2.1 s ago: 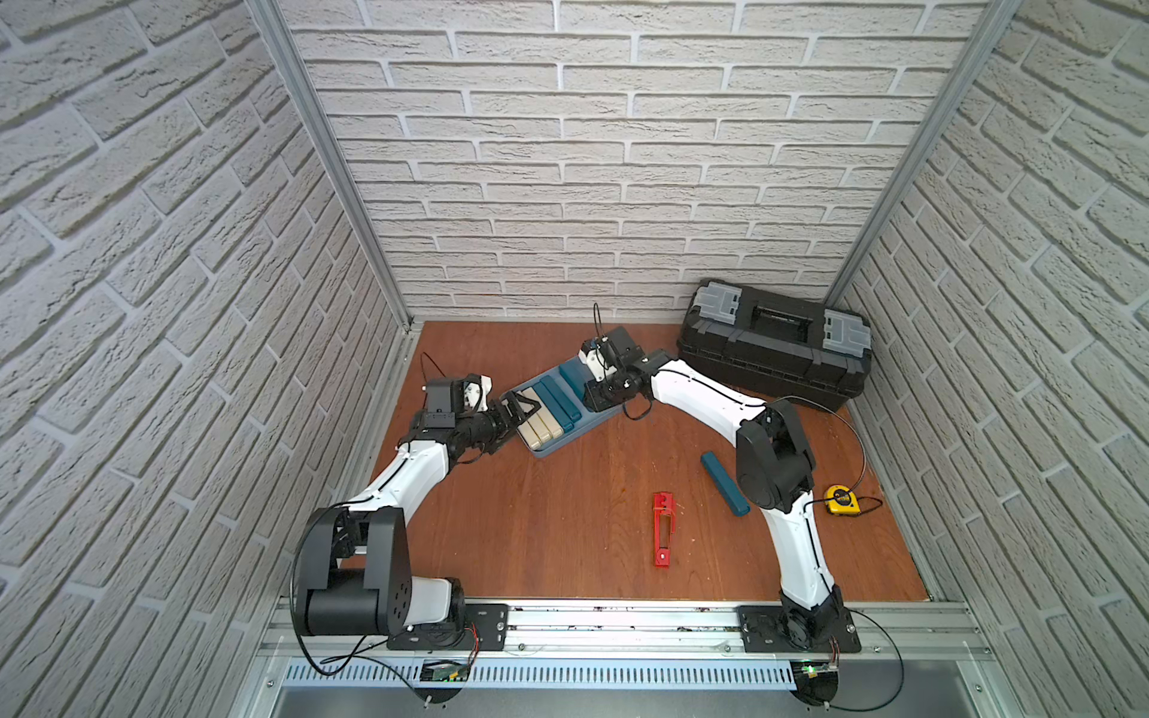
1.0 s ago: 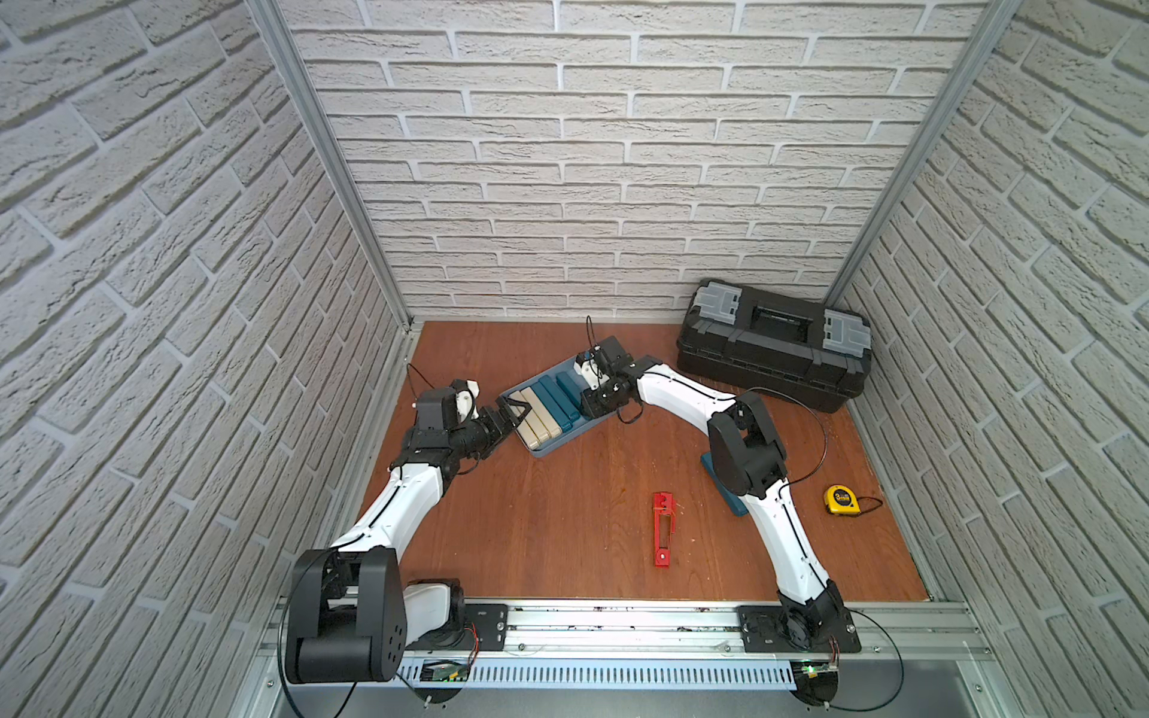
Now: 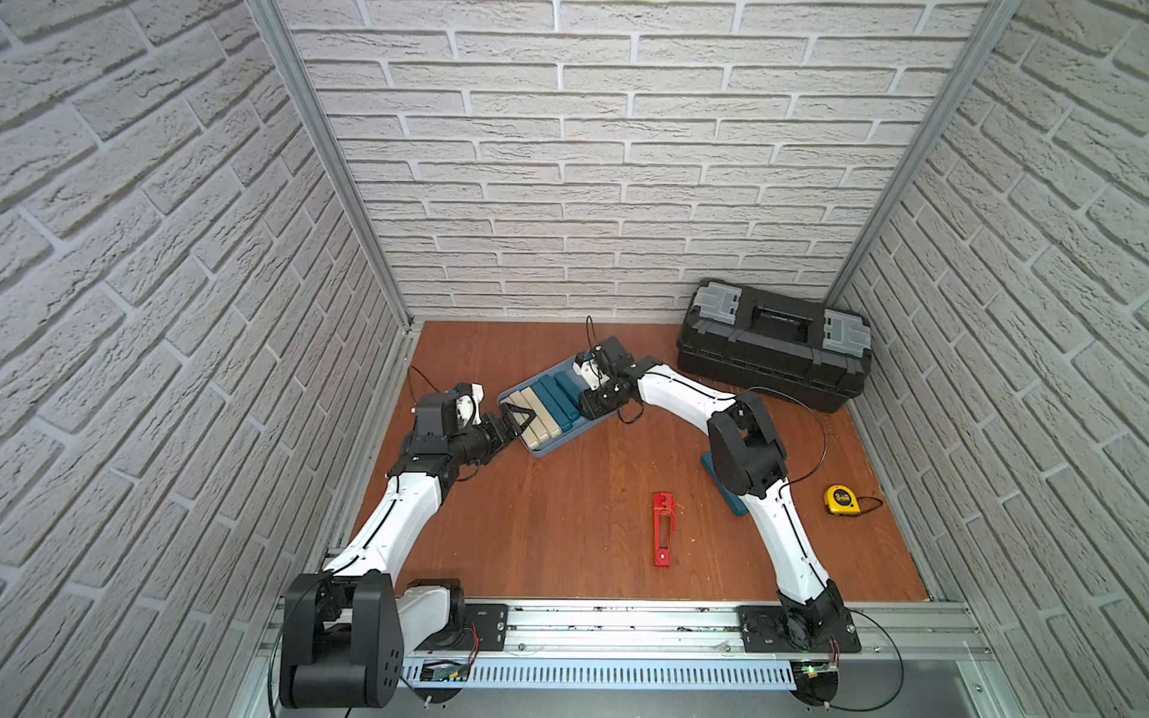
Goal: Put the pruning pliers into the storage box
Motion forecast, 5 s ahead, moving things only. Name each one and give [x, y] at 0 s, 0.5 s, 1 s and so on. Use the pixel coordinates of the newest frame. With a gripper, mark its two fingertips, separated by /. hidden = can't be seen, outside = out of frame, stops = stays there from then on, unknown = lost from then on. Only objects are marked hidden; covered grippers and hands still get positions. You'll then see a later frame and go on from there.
robot's left gripper: [512, 436]/[534, 414] [512, 437]/[534, 415] [510, 438]/[532, 415] [510, 445]/[532, 421] [510, 445]/[532, 421] [510, 445]/[532, 421] [510, 445]/[532, 421] [519, 448]/[541, 425] [548, 453]/[571, 436] [566, 467]/[588, 455] [594, 482]/[620, 475]
robot's right gripper: [580, 412]/[592, 406] [580, 395]/[593, 389] [583, 390]/[589, 386] [583, 390]/[589, 386] [586, 389]/[593, 386] [587, 395]/[594, 392] [578, 399]/[585, 396] [586, 392]/[593, 389] [626, 407]/[643, 400] [693, 460]/[714, 457] [728, 497]/[750, 496]

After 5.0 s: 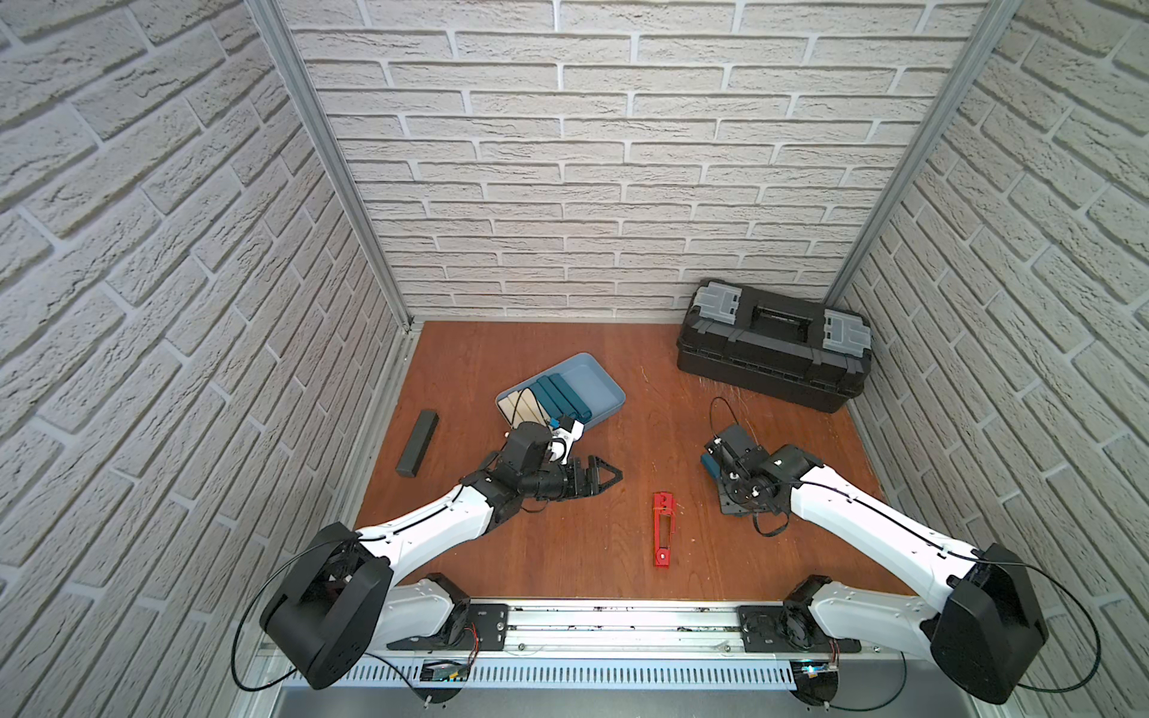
teal pruning pliers: [725, 483] [725, 483] [725, 483] [727, 483] [727, 483] [725, 479] [724, 474] [722, 451] [702, 460] [679, 454] [675, 454]
robot's left gripper: [594, 482]/[620, 475] [603, 482]/[631, 475] [606, 481]/[634, 474] [611, 481]/[639, 474] [613, 482]/[641, 475] [614, 481]/[641, 474] [609, 477]/[638, 469] [639, 448]/[664, 439] [647, 440]/[677, 435] [653, 440]/[677, 437] [664, 434]/[681, 430]
robot's right gripper: [728, 497]/[750, 496] [728, 504]/[750, 504] [726, 502]/[748, 503] [728, 501]/[749, 502] [726, 500]/[746, 501] [723, 496]/[739, 496] [721, 491]/[735, 491] [718, 468]/[731, 468] [698, 478]/[711, 477] [676, 473]/[689, 471] [670, 474]/[683, 472]

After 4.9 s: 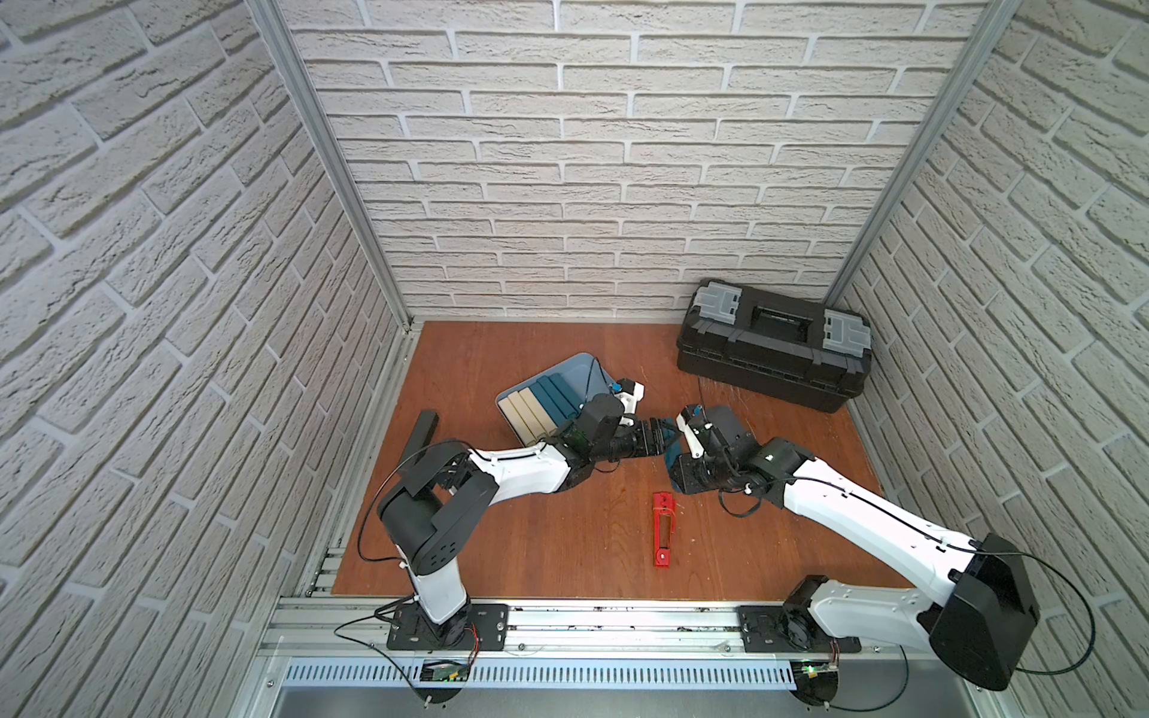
teal pruning pliers: [675, 454] [673, 456] [673, 456] [674, 455] [674, 454] [674, 453] [678, 448] [680, 443] [657, 444] [636, 454] [637, 467]
robot's left gripper: [659, 437]/[681, 433] [668, 436]/[679, 433] [673, 433]/[681, 430] [674, 434]/[682, 431] [676, 434]/[684, 431] [676, 436]/[684, 432] [675, 435]/[682, 432] [674, 438]/[681, 434] [641, 422]/[648, 421] [623, 442]/[626, 442] [624, 446]/[625, 447]
robot's right gripper: [672, 473]/[684, 471] [670, 474]/[683, 471] [669, 473]/[682, 471] [668, 474]/[683, 471] [675, 472]/[681, 471] [669, 475]/[685, 472] [680, 469]/[680, 469] [675, 467]/[692, 464] [686, 456]/[707, 452] [658, 463]/[671, 455] [647, 477]/[654, 467]

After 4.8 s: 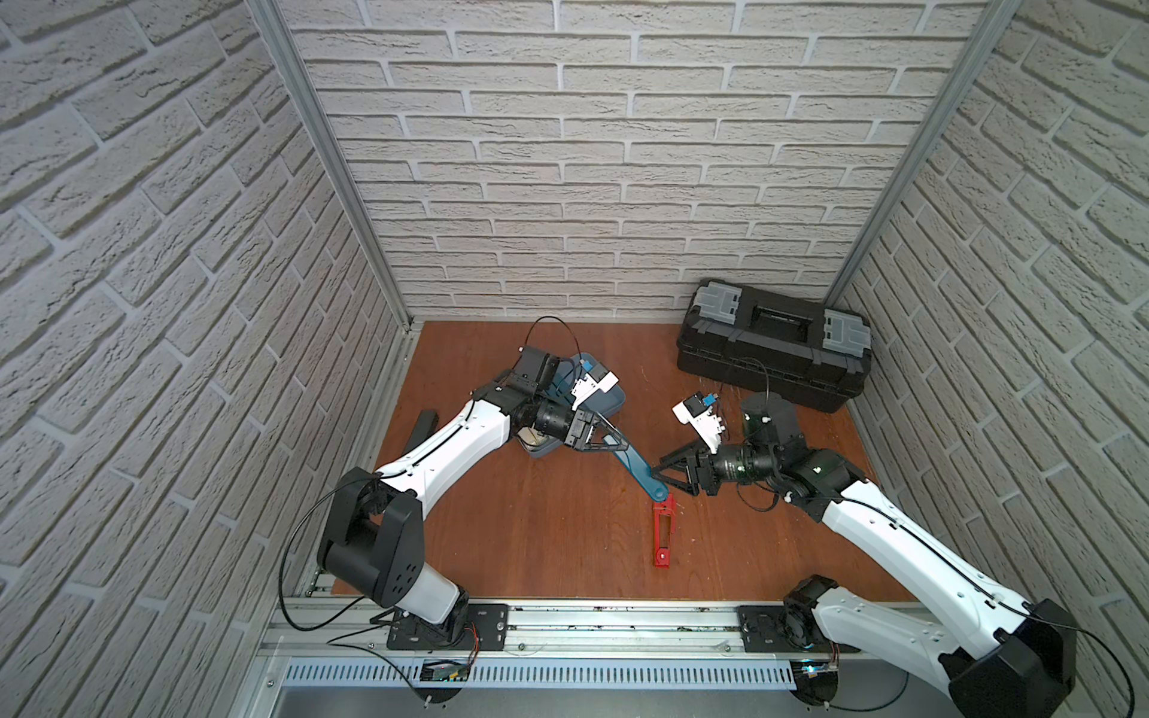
teal pruning pliers: [637, 467] [636, 468] [636, 468] [634, 470] [634, 470] [633, 458] [623, 430] [612, 408] [602, 395] [593, 384] [585, 382]
robot's left gripper: [624, 444]/[626, 445] [622, 446]/[624, 447] [622, 444]/[624, 445] [622, 444]/[623, 445] [617, 435]/[623, 440] [567, 417]/[593, 425] [560, 434]/[586, 436] [552, 429]/[579, 424] [549, 430]/[574, 420] [543, 434]/[565, 420] [537, 433]/[560, 418]
robot's right gripper: [653, 473]/[661, 463] [641, 477]/[645, 467] [637, 479]/[638, 471] [635, 479]/[635, 475] [636, 480]/[636, 476] [636, 474]/[638, 470] [627, 446]/[632, 443] [609, 418]/[616, 416] [605, 404]/[614, 401] [590, 393]/[599, 390] [581, 391]/[590, 387]

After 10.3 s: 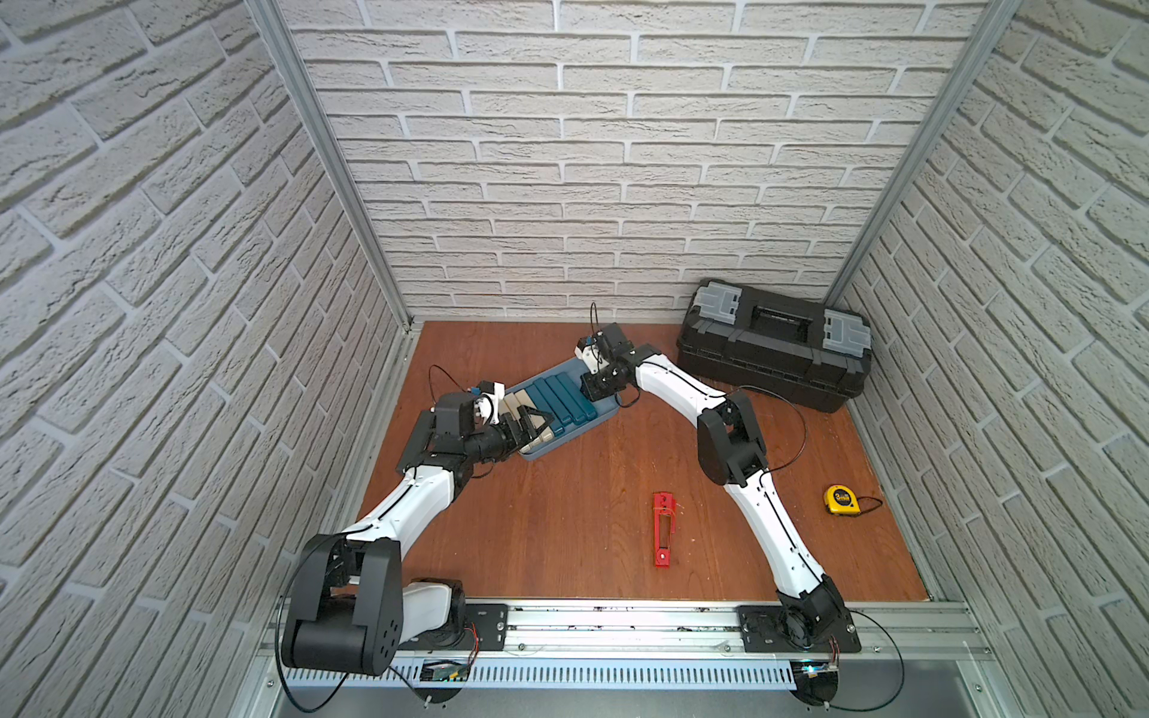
red pruning pliers: [663, 530] [663, 530] [663, 530] [663, 530] [663, 530] [663, 530] [663, 530] [665, 529] [666, 519] [661, 495] [653, 479]
robot's left gripper: [531, 435]/[551, 417] [528, 438]/[551, 419] [540, 445]/[562, 428] [571, 487]/[594, 478] [578, 510]/[604, 502] [580, 513]/[606, 505] [581, 512]/[607, 504] [582, 512]/[608, 504] [585, 507]/[610, 498] [585, 497]/[610, 489] [580, 475]/[606, 465]
robot's right gripper: [582, 394]/[587, 392] [584, 388]/[593, 384] [619, 391]/[631, 388] [666, 465]/[680, 462] [682, 521]/[697, 519] [674, 533]/[689, 532] [667, 535]/[682, 535] [671, 535]/[671, 535] [673, 522]/[673, 522] [666, 499]/[666, 499] [658, 476]/[659, 476]

